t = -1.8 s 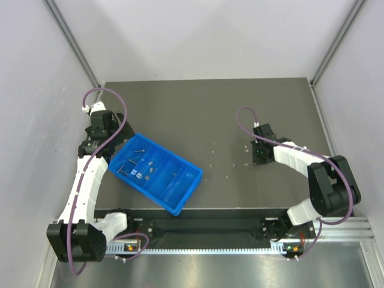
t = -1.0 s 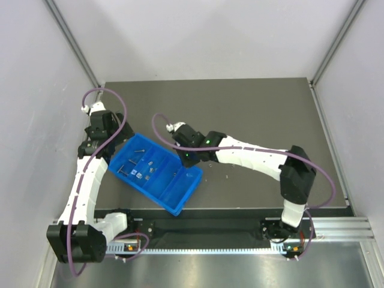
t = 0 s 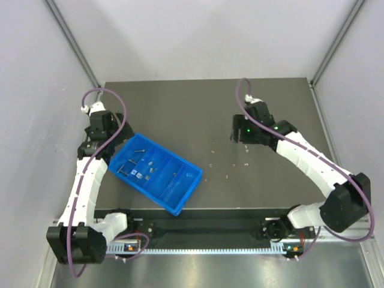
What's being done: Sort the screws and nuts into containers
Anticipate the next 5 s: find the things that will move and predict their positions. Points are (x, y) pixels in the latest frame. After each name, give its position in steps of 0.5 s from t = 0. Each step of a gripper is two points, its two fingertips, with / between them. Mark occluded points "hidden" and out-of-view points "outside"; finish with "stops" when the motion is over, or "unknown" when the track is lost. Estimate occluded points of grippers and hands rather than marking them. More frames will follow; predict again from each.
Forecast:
small metal nut: (246, 164) (246, 164) (246, 164) (246, 164) (246, 164) hidden hidden hidden hidden (182, 194) (182, 194)
robot's left gripper: (109, 141)/(129, 130) (110, 141)/(129, 130) (110, 141)/(129, 130) (111, 142)/(130, 131) (111, 142)/(130, 131) (110, 142)/(130, 131) (110, 142)/(130, 131) (110, 141)/(129, 131) (110, 141)/(129, 130) (110, 141)/(129, 130) (117, 140)/(137, 130)
robot's right gripper: (231, 138)/(246, 139) (243, 155)/(254, 161) (244, 156)/(251, 165) (244, 159)/(250, 167) (245, 161)/(249, 169) (247, 166)/(249, 169) (249, 166)/(249, 166) (207, 152)/(207, 152) (190, 173)/(190, 173) (178, 167)/(190, 155) (238, 144)/(252, 144)

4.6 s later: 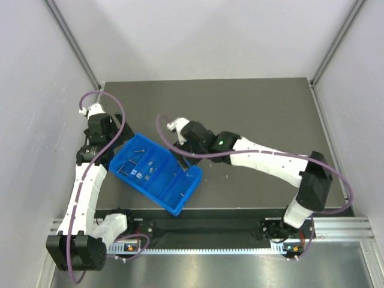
robot's left gripper: (110, 141)/(129, 130) (118, 139)/(137, 130) (123, 139)/(142, 131) stops
robot's right gripper: (180, 163)/(192, 152) (240, 146)/(254, 146) (245, 150)/(255, 150) (245, 149)/(252, 149) (246, 150)/(251, 151) (247, 150)/(248, 150) (239, 150)/(240, 150) (187, 162)/(189, 161) (189, 172)/(190, 171) (183, 167)/(200, 157) (230, 159)/(246, 159)

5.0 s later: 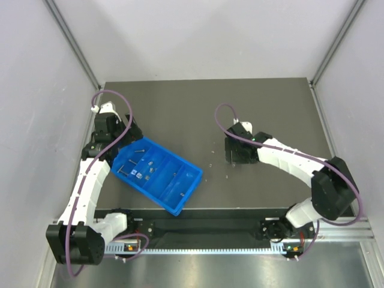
small metal nut: (233, 166) hidden hidden hidden hidden hidden (191, 181) stops
robot's right gripper: (230, 161)/(246, 161) (229, 166)/(240, 168) (231, 164)/(238, 166) (233, 164)/(235, 165) (224, 151)/(226, 151) (189, 166)/(190, 165) (185, 174)/(191, 169) (195, 153)/(211, 146) (210, 160)/(222, 158) (207, 168)/(217, 166) (206, 164)/(213, 163)

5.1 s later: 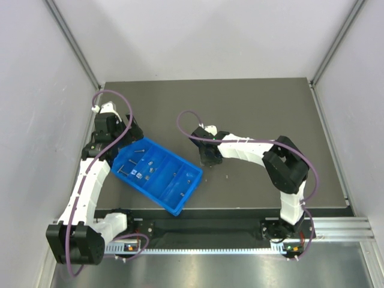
small metal nut: (211, 166) (210, 166) hidden hidden hidden (187, 175) stops
robot's right gripper: (206, 164)/(213, 163) (207, 165)/(212, 164) (210, 159)/(212, 159) (184, 156)/(186, 155) (187, 176)/(188, 175) (180, 173)/(198, 161) (227, 166)/(242, 165) (224, 172)/(232, 171) (222, 176)/(228, 176) (226, 175)/(226, 175) (210, 145)/(210, 144)

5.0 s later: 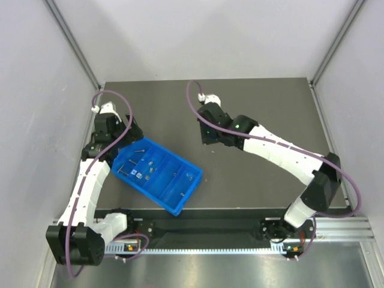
small metal nut: hidden hidden hidden hidden (178, 170) (178, 170) (178, 170) (178, 170) hidden (180, 178) (180, 178)
robot's left gripper: (122, 140)/(141, 132) (122, 140)/(141, 132) (121, 140)/(140, 131) (119, 140)/(138, 131) (112, 143)/(132, 134) (111, 143)/(131, 135) (111, 145)/(131, 137) (112, 147)/(132, 139) (111, 144)/(132, 136) (112, 144)/(133, 137) (114, 144)/(135, 137)
robot's right gripper: (204, 138)/(204, 138) (171, 163)/(171, 162) (174, 168)/(175, 167) (185, 164)/(185, 163) (196, 152)/(196, 152) (190, 166)/(190, 165) (180, 158)/(180, 158) (184, 169)/(184, 168) (179, 176)/(190, 159) (228, 132)/(244, 129) (245, 144)/(254, 142)

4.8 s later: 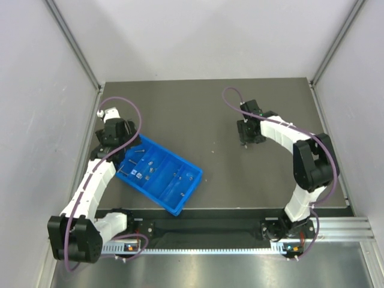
small metal nut: (245, 146) (245, 146) hidden hidden hidden hidden (171, 191) stops
robot's right gripper: (244, 144)/(255, 142) (244, 146)/(251, 144) (246, 145)/(246, 145) (212, 127)/(212, 127) (184, 164)/(185, 163) (179, 174)/(184, 165) (200, 137)/(209, 129) (213, 148)/(219, 142) (211, 152)/(215, 147) (211, 153)/(214, 149) (212, 151)/(212, 151)

